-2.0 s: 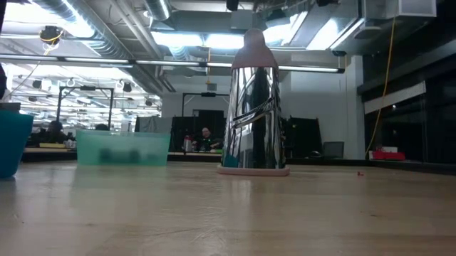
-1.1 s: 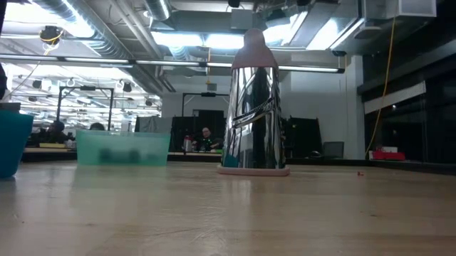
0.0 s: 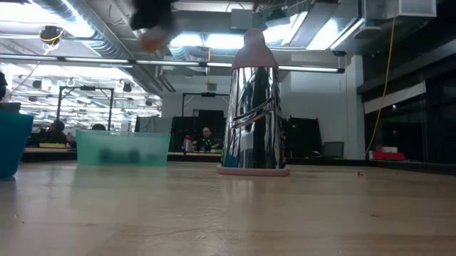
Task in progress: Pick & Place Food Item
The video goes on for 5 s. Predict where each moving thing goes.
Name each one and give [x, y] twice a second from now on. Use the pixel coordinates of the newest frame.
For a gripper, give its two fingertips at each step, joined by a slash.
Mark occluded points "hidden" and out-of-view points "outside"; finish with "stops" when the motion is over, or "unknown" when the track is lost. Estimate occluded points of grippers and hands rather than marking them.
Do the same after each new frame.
beige cylindrical food item: [159, 38] [149, 71] [140, 105] [128, 124] [120, 137] [120, 145] [119, 149] stops
robot's left gripper: [177, 43]/[181, 37] [131, 87]/[132, 86] [144, 116]/[141, 117] [142, 132]/[140, 133] [124, 148]/[121, 149] [137, 151]/[136, 152] [136, 152]/[134, 153] [138, 146]/[137, 147] [210, 22]/[218, 9] outside outside

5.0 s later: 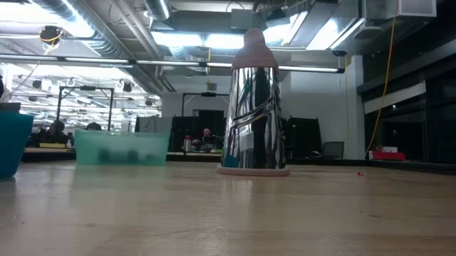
robot's left gripper: outside outside outside outside [90, 77]/[63, 57] [46, 128]/[8, 110] [45, 124]/[7, 105] [60, 35]/[24, 3] [61, 14]/outside stops
robot's right gripper: outside outside outside outside [429, 41]/[396, 71] [440, 40]/[400, 70] stops

